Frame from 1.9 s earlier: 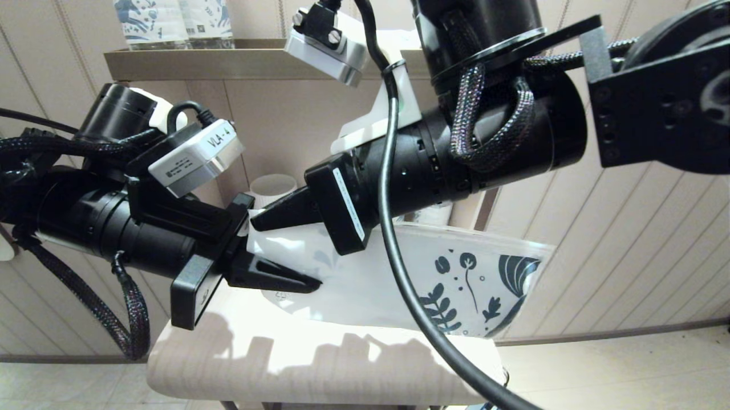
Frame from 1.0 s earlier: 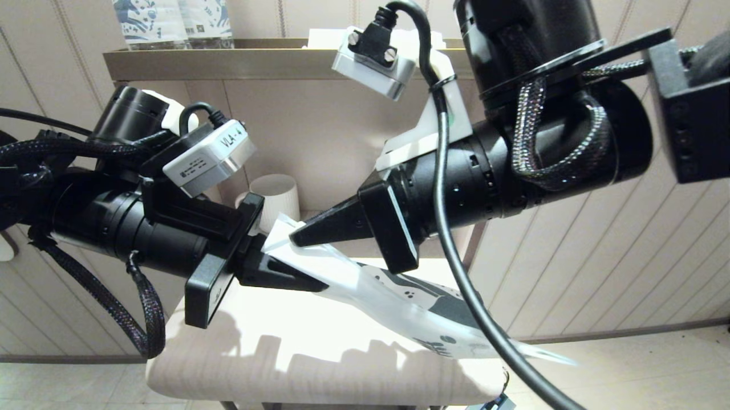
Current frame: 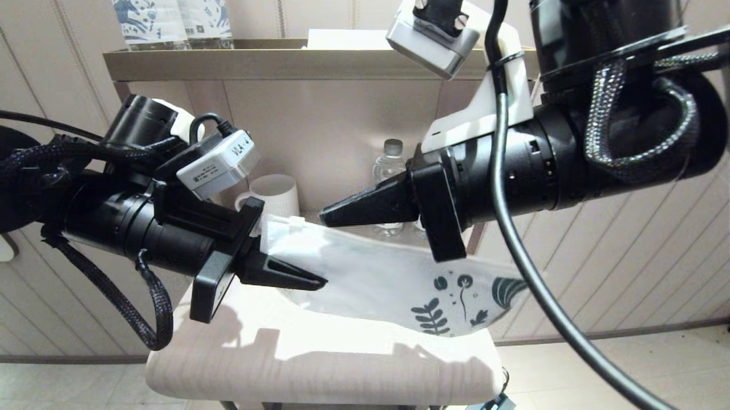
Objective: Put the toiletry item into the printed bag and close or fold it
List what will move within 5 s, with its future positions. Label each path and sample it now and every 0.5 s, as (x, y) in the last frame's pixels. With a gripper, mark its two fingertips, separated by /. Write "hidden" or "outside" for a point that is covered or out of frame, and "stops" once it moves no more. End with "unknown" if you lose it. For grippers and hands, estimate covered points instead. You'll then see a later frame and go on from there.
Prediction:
white zip bag with blue leaf print: (394, 279) (388, 259) stops
robot's left gripper: (326, 279)/(326, 281) (330, 259)/(330, 260) stops
robot's right gripper: (320, 220)/(322, 219) (338, 213)/(340, 212) (352, 202)/(354, 201) (356, 186)/(357, 185) (354, 182)/(356, 181) (331, 193)/(352, 179) (290, 218)/(335, 187) (248, 229)/(308, 192) (251, 233)/(313, 194) (251, 232)/(314, 192) (259, 228)/(311, 195)

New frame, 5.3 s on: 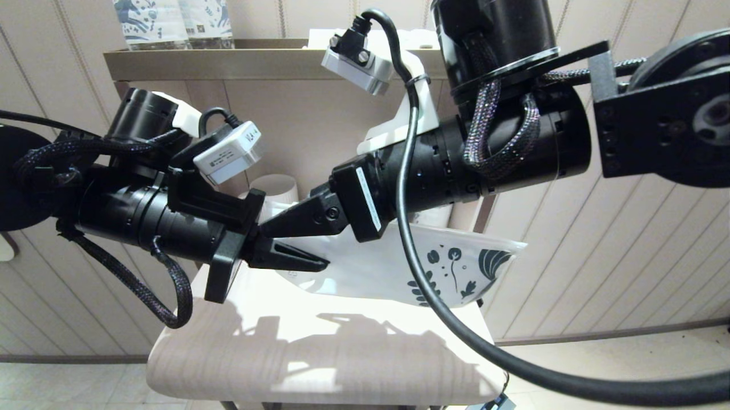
white zip bag with blue leaf print: (387, 255) (386, 255) (386, 255) (387, 258) (394, 270) (397, 281) (390, 272) (384, 254) (381, 249) stops
robot's right gripper: (256, 231)/(312, 195) (252, 233)/(314, 195) (266, 222)/(305, 199) (287, 213)/(291, 210) (299, 220)/(303, 217) (317, 221)/(320, 218) (334, 225)/(335, 224) (344, 212)/(346, 211) (370, 198)/(375, 195) (367, 183)/(400, 167) (370, 251)/(407, 213)

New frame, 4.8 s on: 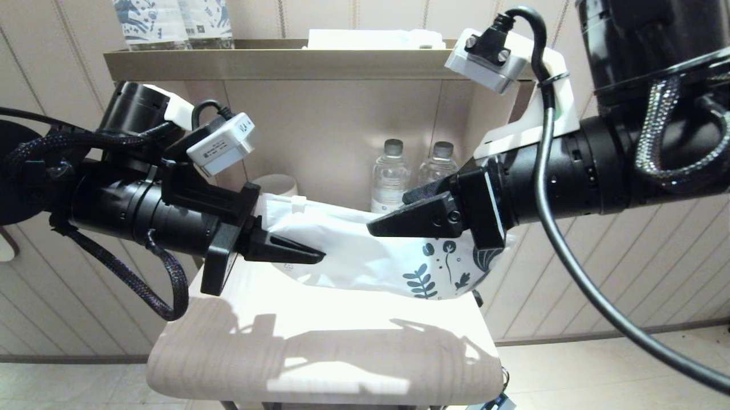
white zip bag with blue leaf print: (381, 248) (380, 250) (381, 254) (383, 264) (384, 274) (392, 288) (399, 300) (398, 300) (395, 296) (391, 292) (390, 290)
robot's left gripper: (323, 252)/(323, 253) (322, 252)/(322, 253) (322, 252)/(322, 254) (322, 241)/(321, 267) (309, 215)/(307, 267) (313, 222)/(310, 285) (314, 228)/(310, 297) (313, 231)/(307, 305) (319, 245)/(314, 326) (321, 238)/(317, 320) (321, 259)/(320, 290)
robot's right gripper: (369, 228)/(406, 198) (376, 263)/(403, 229) (389, 243)/(391, 241) (387, 246)/(389, 243) (393, 266)/(395, 263) (394, 287)/(395, 283) (399, 293)/(400, 289) (399, 295)/(400, 291) (395, 285)/(396, 282) stops

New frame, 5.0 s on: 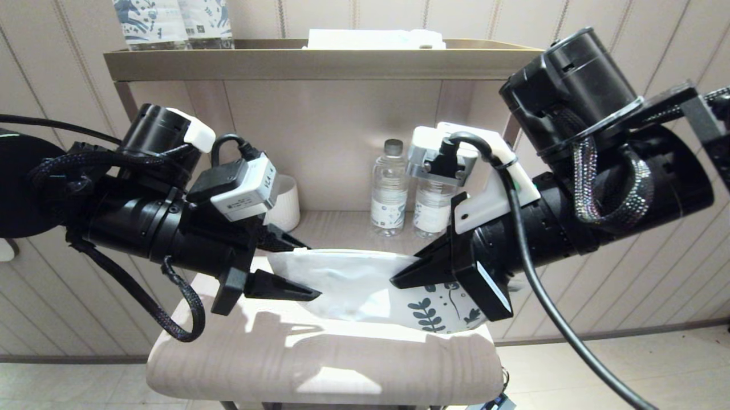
white zip bag with blue leaf print: (390, 290) (388, 286) (391, 290) (389, 287) (394, 292) (400, 298) (405, 300) (405, 294) (405, 292) (405, 295) (404, 301)
robot's left gripper: (321, 259)/(320, 290) (324, 283)/(324, 284) (327, 282)/(327, 283) (328, 282)/(328, 283) (328, 283)/(328, 284) (327, 282)/(327, 284) (328, 275)/(328, 277) (331, 270)/(330, 272) stops
robot's right gripper: (393, 284)/(394, 280) (390, 284)/(391, 280) (384, 284)/(385, 281) (383, 280)/(384, 277) (384, 280)/(385, 277) (375, 298)/(388, 254) (324, 283)/(354, 227) (282, 281)/(326, 220) (296, 269)/(318, 238) (307, 254)/(309, 251) (334, 261)/(336, 257)

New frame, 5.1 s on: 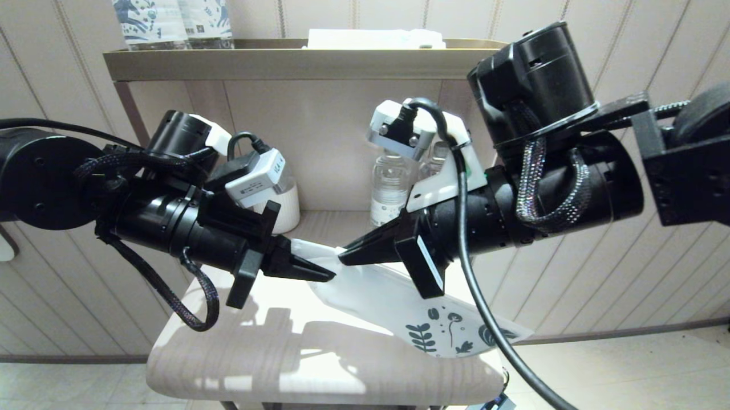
white zip bag with blue leaf print: (404, 303) (400, 301) (396, 300) (412, 306) (404, 287) (372, 264) (359, 245) stops
robot's left gripper: (330, 269)/(330, 271) (328, 268)/(328, 269) (326, 263)/(326, 264) (326, 264)/(326, 266) (327, 261)/(327, 262) (315, 234)/(315, 235) (308, 214)/(313, 238) (300, 205)/(308, 242) (285, 201)/(291, 228) (168, 240)/(169, 242) outside
robot's right gripper: (343, 259)/(345, 255) (372, 266)/(374, 262) (476, 292)/(477, 289) (534, 325)/(535, 321) (504, 296)/(505, 292) (447, 238)/(448, 235) (424, 231)/(426, 230) (410, 239)/(431, 223) (418, 242)/(443, 219) (560, 274)/(591, 221) outside

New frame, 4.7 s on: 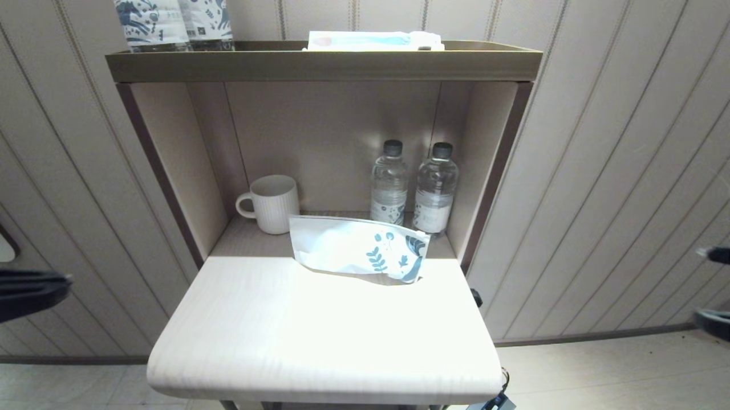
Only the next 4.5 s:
robot's left gripper: (67, 280)/(67, 283) outside outside outside outside outside outside stops
robot's right gripper: (685, 316)/(702, 254) outside outside outside outside outside outside outside outside outside

